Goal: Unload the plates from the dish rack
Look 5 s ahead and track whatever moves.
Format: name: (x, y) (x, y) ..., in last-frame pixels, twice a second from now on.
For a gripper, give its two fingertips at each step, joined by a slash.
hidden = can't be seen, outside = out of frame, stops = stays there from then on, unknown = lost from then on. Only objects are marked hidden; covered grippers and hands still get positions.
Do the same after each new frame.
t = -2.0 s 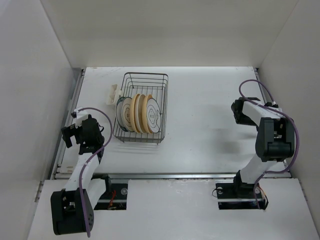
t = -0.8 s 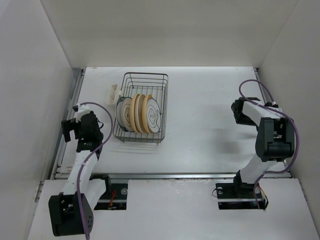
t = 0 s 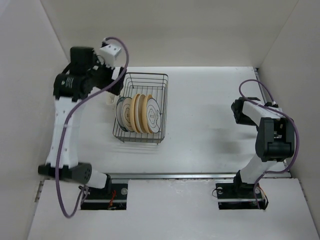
white plate with green lettered rim: (123, 115) (123, 115) (123, 115) (123, 115) (123, 115) (123, 115) (123, 115) (119, 89) (136, 72) (163, 103) (164, 107)
robot's left gripper: (103, 76)/(124, 86) (118, 82)/(137, 94) (144, 102)/(149, 106) (139, 98)/(146, 102) (106, 93)/(115, 94) (113, 106)/(121, 107) (117, 111)/(119, 111) (111, 87)/(113, 87) (121, 71)/(123, 71) (155, 102)/(156, 102) (154, 104)/(155, 104)
robot's right gripper: (275, 119)/(279, 135) (254, 82)/(267, 97) (208, 93)/(222, 96) (209, 110)/(222, 112) (209, 116)/(221, 118) (208, 118)/(219, 120) (208, 119)/(219, 121) (204, 119)/(216, 121) (188, 109)/(201, 108) (175, 106)/(183, 105) (183, 102)/(193, 103)

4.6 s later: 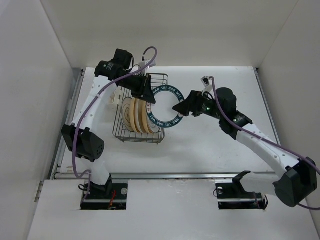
white plate with green lettered rim: (166, 106) (164, 107) (163, 107) (162, 108) (162, 107) (164, 106) (189, 102) (212, 106) (209, 110) stops
robot's left gripper: (155, 102)/(156, 102) (155, 104)/(156, 105) (150, 102)/(152, 103) (151, 103)/(152, 103) (151, 102)/(152, 103) (145, 99)/(153, 102) (130, 91)/(148, 97) (110, 89)/(130, 96) (105, 91)/(125, 98) (106, 93)/(124, 101) (117, 106)/(126, 110)
robot's right gripper: (174, 106)/(182, 105) (182, 103)/(193, 103) (176, 108)/(176, 108) (177, 109)/(177, 109) (177, 109)/(177, 109) (179, 108)/(179, 108) (205, 104)/(205, 104) (219, 116)/(219, 116) (214, 115)/(219, 125) (222, 109)/(231, 122) (221, 105)/(234, 116)

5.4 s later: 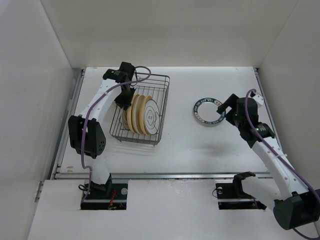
white plate with thin dark rim: (128, 113) (128, 94) (143, 85) (159, 83) (174, 81) (186, 81) (197, 87) (203, 99) (209, 110) (209, 111) (206, 108)
robot's left gripper: (124, 109)/(125, 109) (123, 88)/(124, 89) (141, 74)/(142, 74) (163, 77)/(165, 78) (166, 81)/(168, 81) (160, 84)/(174, 85) (134, 75)/(153, 81) (122, 95)/(139, 103) (119, 92)/(136, 101) (119, 93)/(136, 101) (123, 96)/(134, 101)
robot's right gripper: (220, 107)/(233, 117) (211, 108)/(226, 115) (195, 97)/(208, 102) (183, 95)/(192, 99) (183, 92)/(184, 92) (189, 90)/(189, 90) (217, 106)/(217, 106) (220, 117)/(222, 120) (219, 114)/(228, 122) (217, 113)/(224, 119) (215, 110)/(223, 115)

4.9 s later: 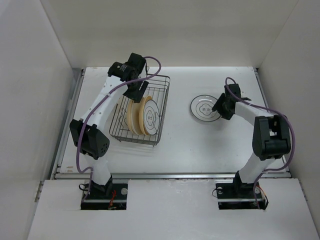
yellow plate: (134, 114) (134, 114) (134, 114) (134, 102) (134, 89) (142, 72) (175, 82) (181, 97) (188, 106) (193, 125) (190, 133)
robot's left gripper: (122, 95)/(134, 101) (121, 96)/(136, 103) (120, 95)/(134, 102) (125, 105)/(131, 108) (124, 96)/(127, 97) (128, 67)/(131, 68) (161, 82)/(163, 82) (164, 91)/(166, 91) (151, 91)/(168, 94) (132, 91)/(144, 96) (124, 100)/(137, 106)
robot's right gripper: (214, 111)/(222, 116) (217, 106)/(226, 111) (217, 109)/(226, 114) (217, 110)/(226, 116) (218, 108)/(227, 114) (209, 98)/(220, 103) (196, 96)/(205, 99) (194, 102)/(194, 102) (202, 111)/(202, 111) (209, 132)/(209, 132) (204, 139)/(206, 140)

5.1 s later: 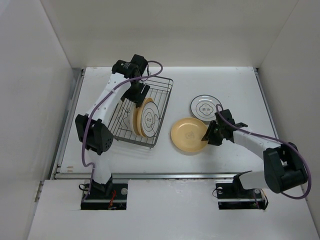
cream plate: (138, 116) (137, 112) (140, 93) (151, 69) (178, 94) (184, 110) (190, 117) (190, 127) (190, 134) stops
robot's left gripper: (125, 101)/(137, 107) (130, 107)/(133, 108) (129, 84)/(132, 86) (139, 62)/(141, 63) (168, 89)/(170, 90) (169, 99)/(172, 100) (146, 88)/(163, 98) (128, 89)/(145, 100) (129, 93)/(144, 103) (130, 88)/(146, 98) (138, 99)/(146, 105)
robot's right gripper: (202, 140)/(207, 142) (200, 130)/(211, 135) (201, 123)/(212, 128) (198, 113)/(209, 117) (196, 105)/(206, 109) (199, 111)/(199, 111) (208, 124)/(208, 124) (202, 135)/(211, 139) stops

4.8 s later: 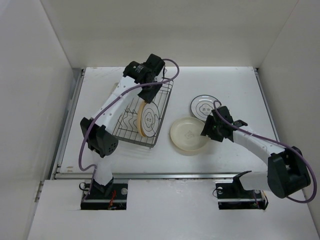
yellow plate: (145, 117) (145, 117) (143, 111) (151, 93) (171, 82) (181, 107) (187, 112) (193, 116) (196, 125) (194, 132) (190, 133)
robot's left gripper: (136, 94)/(145, 100) (141, 102)/(143, 104) (138, 92)/(140, 93) (142, 69)/(143, 70) (156, 68)/(157, 69) (167, 94)/(168, 95) (166, 97)/(168, 97) (159, 92)/(173, 99) (104, 83)/(122, 86) (99, 115)/(114, 117) (113, 121)/(117, 121)
robot's right gripper: (202, 134)/(211, 138) (202, 134)/(211, 137) (202, 133)/(211, 137) (202, 130)/(212, 135) (201, 112)/(213, 117) (197, 109)/(208, 114) (198, 113)/(198, 113) (211, 118)/(211, 118) (214, 135)/(214, 135) (212, 136)/(212, 136) (208, 134)/(212, 136)

